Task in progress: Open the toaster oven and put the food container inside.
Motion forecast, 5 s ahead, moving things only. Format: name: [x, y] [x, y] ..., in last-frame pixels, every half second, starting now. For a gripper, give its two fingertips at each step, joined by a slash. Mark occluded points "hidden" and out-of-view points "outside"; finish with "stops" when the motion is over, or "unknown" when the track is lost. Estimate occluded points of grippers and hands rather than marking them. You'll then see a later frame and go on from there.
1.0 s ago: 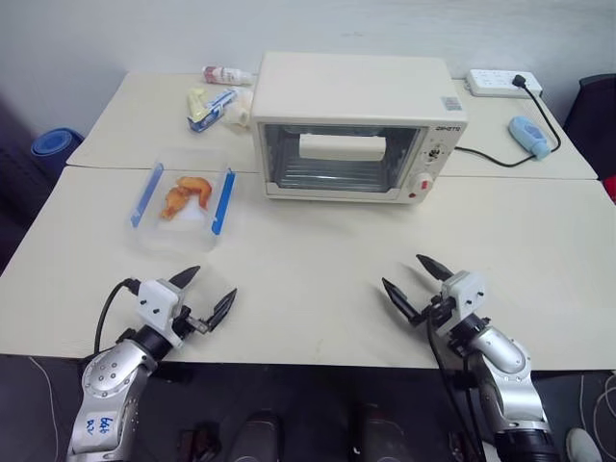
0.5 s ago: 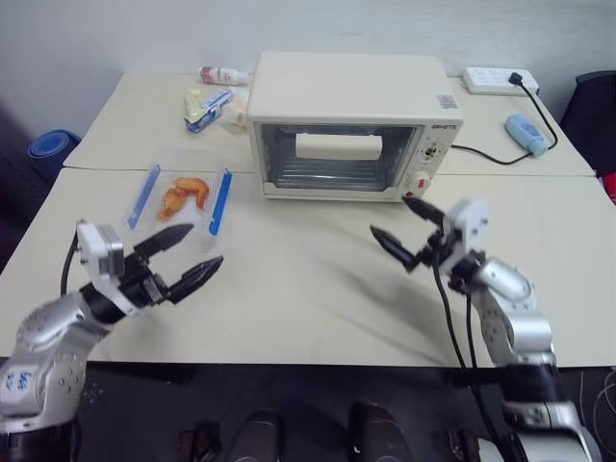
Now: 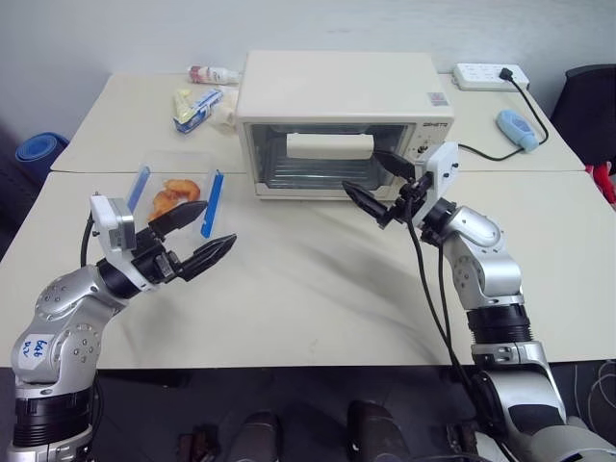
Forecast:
glass oven door with white handle: [326, 159] [328, 191] [327, 194] [332, 234] [332, 234] [338, 234] [335, 234] stops
clear food container with blue clips: [173, 203] [173, 203] [173, 203] [182, 201] [182, 201] [190, 199] [187, 200] [184, 200] [141, 202] [255, 205] [329, 202]
left gripper: [208, 202]/[237, 235] [191, 173]/[212, 192] [247, 159]/[251, 162] [279, 229]/[282, 232] [261, 226]/[274, 242] [81, 286]/[125, 286] [133, 251]/[151, 256] [167, 222]/[168, 227] [97, 217]/[100, 219] [197, 191]/[200, 194] [275, 192]/[277, 198]
right gripper: [342, 182]/[372, 150] [336, 240]/[367, 204] [335, 244]/[367, 205] [402, 293]/[433, 260] [405, 253]/[439, 217] [357, 254]/[379, 207] [362, 258]/[385, 212] [366, 262]/[392, 217] [369, 259]/[396, 216] [407, 266]/[440, 227] [415, 280]/[452, 245]

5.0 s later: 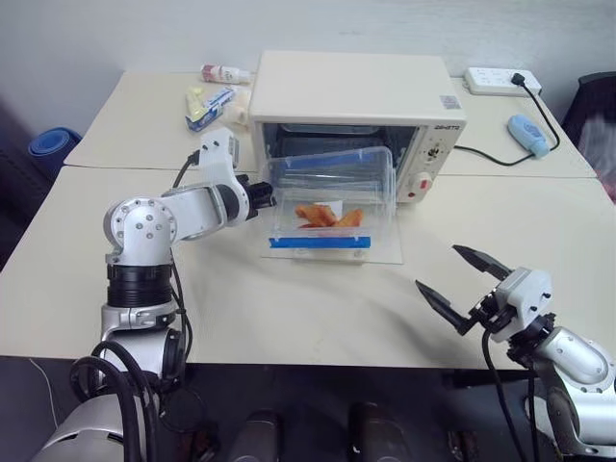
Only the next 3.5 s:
glass oven door with white handle: [332, 234] [327, 234] [330, 234] [327, 234] [322, 233] [321, 233] [321, 200] [320, 160]
clear food container with blue clips: [329, 202] [324, 212] [328, 200] [326, 166] [319, 158] stops
left gripper: [275, 192]/[277, 198] [238, 175]/[241, 179] [283, 223]/[286, 226] [292, 187]/[295, 190] [264, 195]/[271, 201] [223, 248]/[225, 297] [196, 218]/[212, 252] [181, 208]/[208, 240]
right gripper: [415, 280]/[452, 245] [398, 289]/[422, 257] [354, 249]/[360, 242] [348, 195]/[350, 193] [372, 219]/[373, 216] [398, 256]/[400, 252] [387, 203]/[390, 200] [407, 187]/[417, 167]

